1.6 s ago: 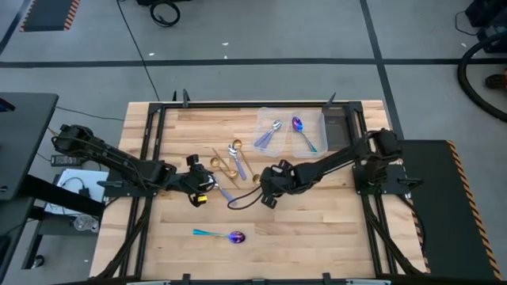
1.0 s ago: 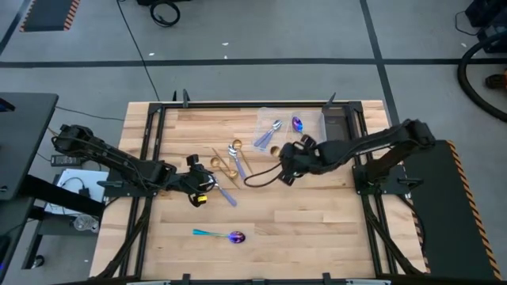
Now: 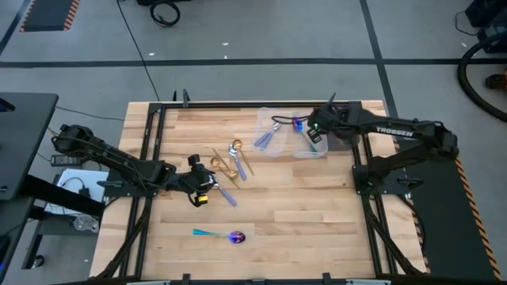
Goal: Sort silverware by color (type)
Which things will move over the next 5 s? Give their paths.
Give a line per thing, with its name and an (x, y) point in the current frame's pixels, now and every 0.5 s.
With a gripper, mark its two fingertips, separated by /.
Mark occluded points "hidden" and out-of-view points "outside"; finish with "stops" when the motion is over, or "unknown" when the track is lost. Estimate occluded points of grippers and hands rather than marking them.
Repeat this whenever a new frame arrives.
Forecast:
robot's left gripper: (215, 173)/(217, 182) (215, 173)/(217, 182) (215, 173)/(217, 182) (215, 173)/(217, 182) (216, 173)/(217, 182) (215, 170)/(218, 179) (215, 172)/(218, 180) (216, 170)/(218, 178) (220, 171)/(223, 180) (227, 173)/(229, 182) (235, 170)/(238, 179)
robot's right gripper: (325, 122)/(325, 122) (334, 121)/(334, 121) (339, 120)/(339, 120) (338, 124)/(338, 124) (334, 125)/(338, 122) (329, 121)/(333, 117) (319, 129)/(323, 126) (291, 146)/(293, 141) (280, 158)/(282, 152) (274, 162)/(276, 156) (274, 158)/(276, 152)

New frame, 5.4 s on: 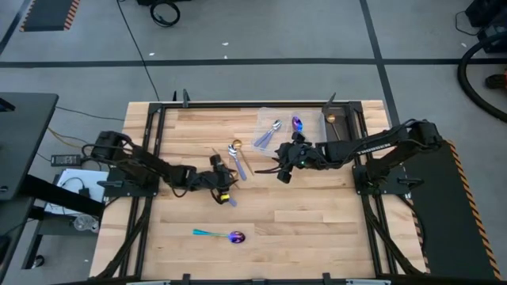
gold spoon: (226, 165) (226, 165) (225, 165) hidden (243, 161) (248, 160) (253, 158) (256, 156) (258, 153) stops
robot's left gripper: (236, 171)/(238, 180) (238, 173)/(239, 181) (236, 175)/(236, 179) (239, 176)/(239, 176) (244, 168)/(244, 169) (250, 171)/(250, 171) (250, 167)/(250, 168) (251, 158)/(251, 159) (256, 159)/(256, 160) stops
robot's right gripper: (273, 158)/(275, 152) (271, 160)/(274, 154) (271, 161)/(273, 155) (271, 164)/(273, 158) (267, 162)/(268, 155) (263, 169)/(263, 158) (255, 165)/(254, 155) (253, 154)/(253, 146) (254, 146)/(255, 138) (255, 145)/(255, 143) (257, 151)/(257, 150)

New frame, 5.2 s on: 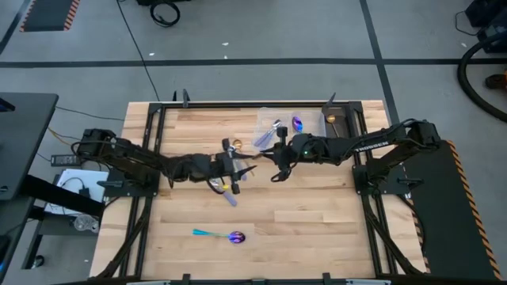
gold spoon: (261, 154) (271, 154) (285, 140) (310, 124) hidden hidden hidden hidden (334, 131) stops
robot's left gripper: (255, 156)/(257, 165) (239, 153)/(242, 161) (234, 155)/(238, 163) (234, 155)/(238, 163) (234, 155)/(238, 163) (234, 155)/(237, 163) (233, 156)/(236, 163) (231, 161)/(234, 169) (227, 174)/(228, 182) (222, 182)/(220, 189) (220, 185)/(217, 192)
robot's right gripper: (260, 154)/(260, 153) (271, 155)/(272, 154) (283, 144)/(283, 143) (309, 130)/(310, 129) (329, 127)/(330, 126) (341, 127)/(342, 127) (342, 132)/(344, 131) (338, 135)/(343, 130) (327, 119)/(333, 115) (309, 128)/(314, 123) (295, 141)/(298, 135)

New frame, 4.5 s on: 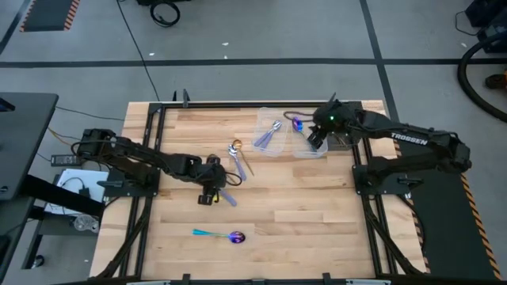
silver spoon with lavender handle: (223, 192) (223, 192) (224, 190) (227, 187) (237, 178) (247, 168) (254, 155) (257, 150) (257, 150) (256, 149) (259, 142)
robot's left gripper: (222, 182)/(220, 189) (220, 185)/(217, 192) (218, 188)/(218, 190) (224, 186)/(224, 186) (237, 178)/(237, 179) (245, 167)/(245, 167) (254, 155)/(254, 155) (257, 151)/(257, 151) (257, 150)/(257, 150) (255, 144)/(256, 149) (245, 146)/(249, 157)
robot's right gripper: (309, 128)/(314, 123) (295, 141)/(298, 135) (288, 153)/(290, 146) (284, 157)/(286, 150) (278, 163)/(279, 156) (271, 160)/(273, 152) (267, 161)/(268, 153) (259, 156)/(260, 147) (259, 151)/(259, 149) (258, 151)/(258, 149) (263, 143)/(264, 141)

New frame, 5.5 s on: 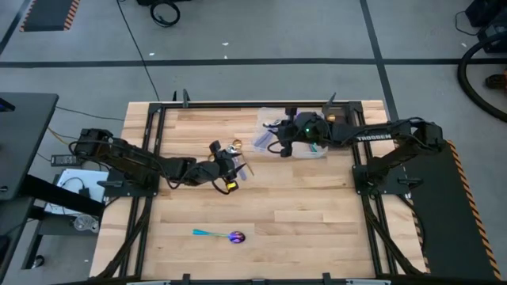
robot's left gripper: (241, 154)/(245, 163) (241, 155)/(245, 164) (241, 156)/(245, 165) (237, 164)/(241, 172) (227, 166)/(231, 175) (221, 163)/(223, 172) (222, 163)/(221, 172) (222, 166)/(220, 175) (221, 166)/(218, 174) (215, 172)/(214, 173) (218, 170)/(218, 171)
robot's right gripper: (268, 130)/(268, 128) (275, 123)/(275, 121) (278, 127)/(278, 124) (278, 135)/(279, 124) (271, 135)/(274, 124) (268, 145)/(271, 134) (266, 165)/(268, 154) (265, 174)/(267, 163) stops

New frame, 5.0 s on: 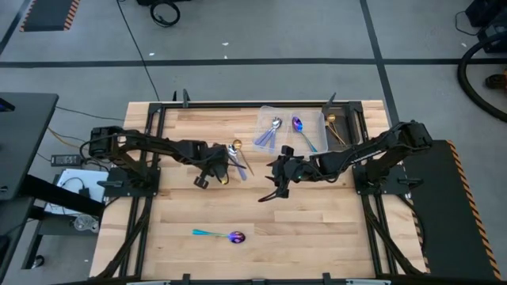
gold spoon: hidden (229, 166) (234, 166) (239, 165) (242, 163) (247, 161) (251, 159) (254, 157) (257, 153) (258, 145) (260, 138)
robot's left gripper: (218, 170)/(218, 171) (229, 166)/(229, 167) (243, 168)/(243, 168) (241, 165)/(241, 165) (240, 160)/(239, 160) (245, 158)/(245, 158) (250, 153)/(250, 153) (251, 150)/(251, 150) (251, 149)/(251, 149) (253, 148)/(253, 154) (252, 156)/(253, 165)
robot's right gripper: (266, 177)/(267, 166) (267, 167)/(269, 157) (266, 167)/(268, 157) (265, 171)/(267, 161) (263, 167)/(266, 159) (257, 165)/(260, 157) (257, 165)/(260, 157) (258, 162)/(260, 156) (259, 155)/(260, 155) (262, 150)/(262, 150) (273, 141)/(273, 141)

